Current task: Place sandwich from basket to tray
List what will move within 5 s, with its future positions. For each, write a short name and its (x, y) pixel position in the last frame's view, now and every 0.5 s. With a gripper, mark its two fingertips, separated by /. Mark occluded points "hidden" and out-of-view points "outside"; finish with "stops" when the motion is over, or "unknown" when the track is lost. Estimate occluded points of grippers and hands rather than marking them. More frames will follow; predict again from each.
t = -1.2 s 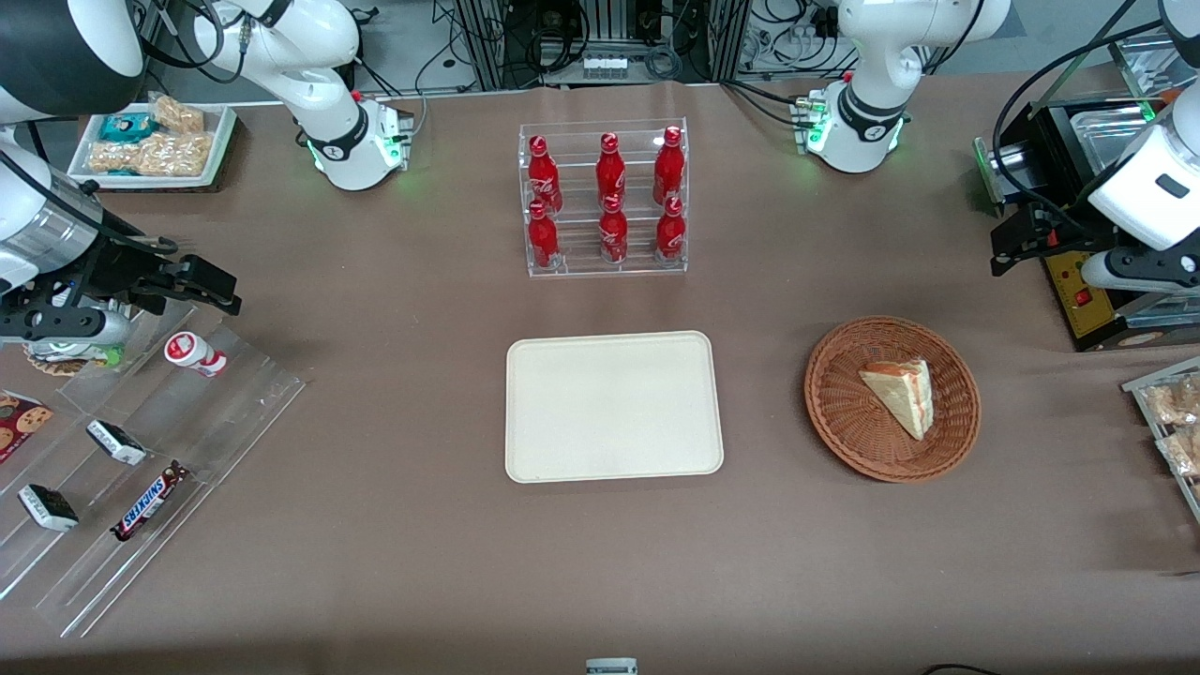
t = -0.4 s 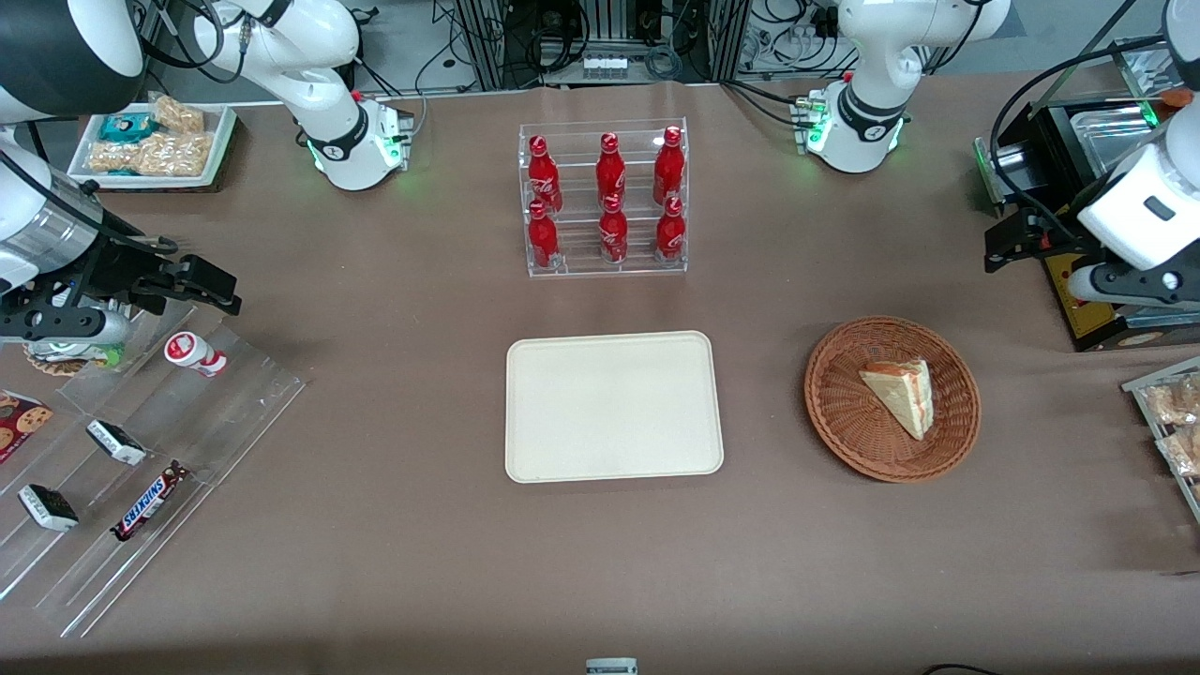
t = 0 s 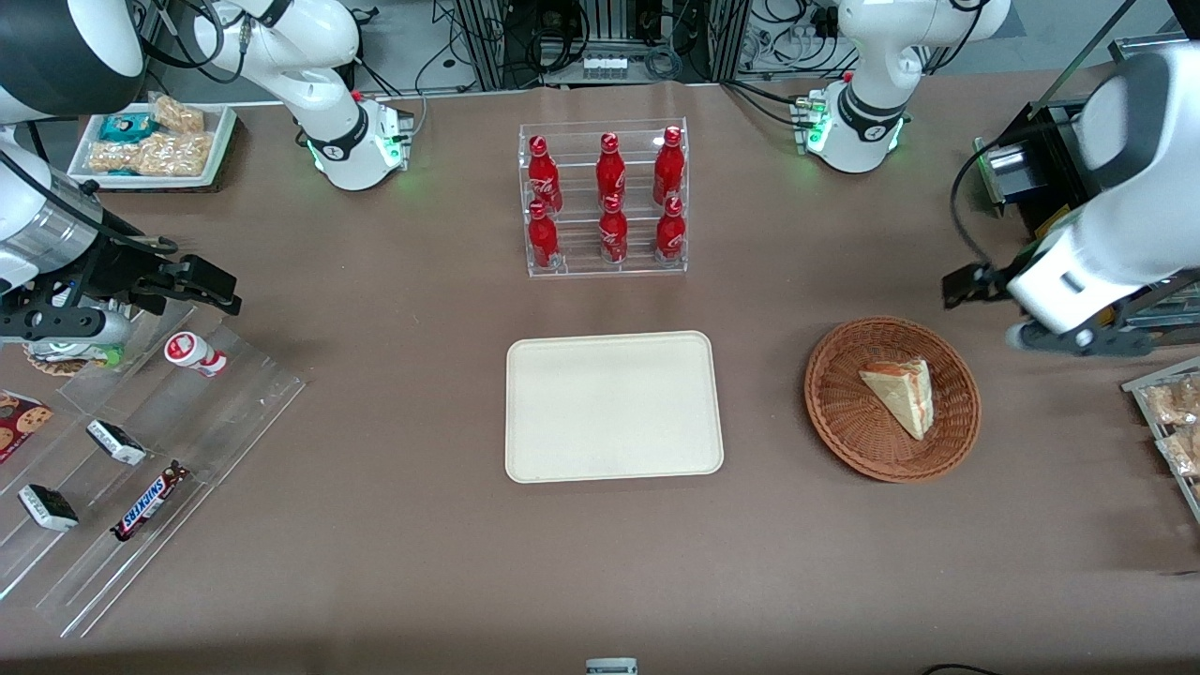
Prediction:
triangular sandwich: (902, 396) (902, 396) (902, 396) (902, 396) (890, 397) (775, 413) (682, 415) (615, 407) stops
gripper: (950, 301)/(1020, 306) (901, 355)/(959, 353) (903, 385)/(944, 358) (891, 398)/(921, 367) (903, 390)/(914, 379) (793, 392)/(801, 388) (655, 394)/(663, 393) (617, 382)/(625, 381) (596, 394)/(631, 389) (666, 377)/(728, 363) (856, 372)/(923, 360)

